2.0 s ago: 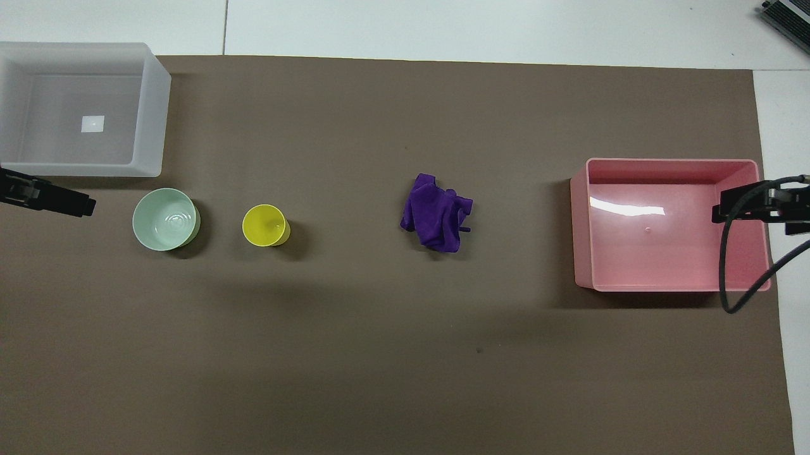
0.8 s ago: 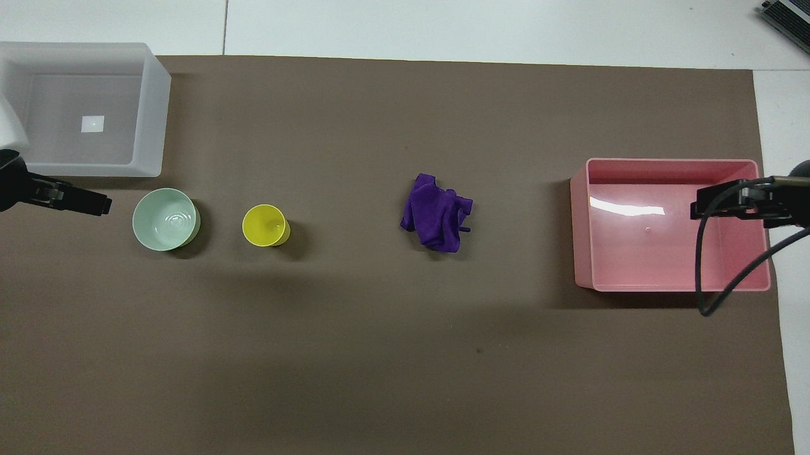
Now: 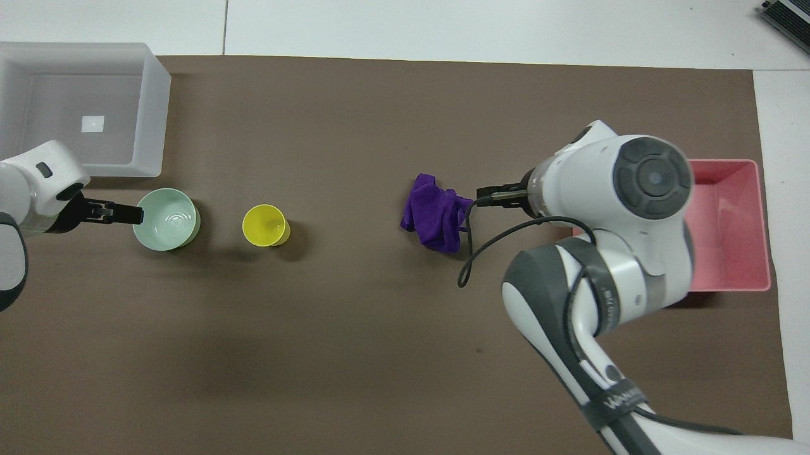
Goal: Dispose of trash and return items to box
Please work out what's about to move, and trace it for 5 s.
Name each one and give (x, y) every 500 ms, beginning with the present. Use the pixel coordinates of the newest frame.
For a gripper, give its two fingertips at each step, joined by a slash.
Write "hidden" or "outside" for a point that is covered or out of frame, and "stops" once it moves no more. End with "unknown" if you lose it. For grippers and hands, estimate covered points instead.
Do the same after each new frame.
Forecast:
pale green bowl: (166, 220) (166, 220) (166, 220) (166, 205) (111, 152) (72, 101) (66, 86) (88, 112) (95, 127) stops
crumpled purple cloth: (437, 214) (437, 214) (437, 214) (437, 214) (438, 214) (499, 208) (564, 190) (649, 196) (676, 214) (662, 222) (656, 225)
robot's left gripper: (132, 214)/(80, 208) (154, 213)/(108, 213) (156, 214)/(127, 215) (132, 202)/(131, 202) (71, 151)/(70, 151) (28, 98)/(27, 98) (25, 82)/(24, 83) (57, 115)/(56, 115) (67, 121)/(46, 125) (79, 125)/(27, 131) (180, 181)/(130, 181)
robot's right gripper: (540, 196)/(489, 199) (486, 202)/(441, 205) (473, 205)/(431, 210) (458, 210)/(440, 212) (454, 211)/(450, 212) (499, 199)/(494, 199) (579, 175)/(573, 174) (698, 176)/(692, 176) (694, 207)/(689, 207) (664, 217)/(658, 218) (680, 207)/(638, 207)

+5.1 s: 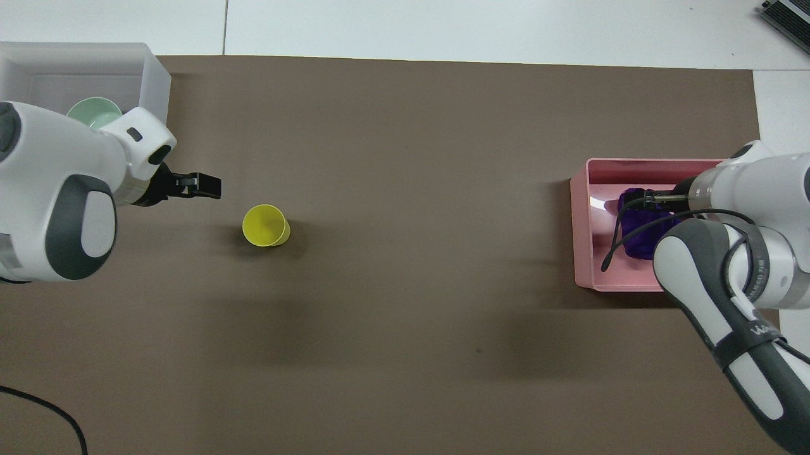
yellow cup: (266, 226) (266, 226) (267, 223) (206, 165) (113, 122) (86, 118) (88, 124) stops
robot's left gripper: (208, 189)/(160, 190) (255, 216)/(211, 216) (249, 221)/(243, 221) (198, 172)/(196, 172) (78, 120)/(77, 120) (45, 118)/(43, 119) (58, 126)/(57, 126) (74, 124)/(54, 130) (91, 128)/(37, 128) (121, 192)/(63, 184) (98, 198)/(30, 183)
robot's right gripper: (675, 205)/(627, 203) (700, 202)/(644, 197) (791, 219)/(721, 211) outside/(745, 219) (803, 228)/(730, 222) (797, 232)/(724, 227) stops

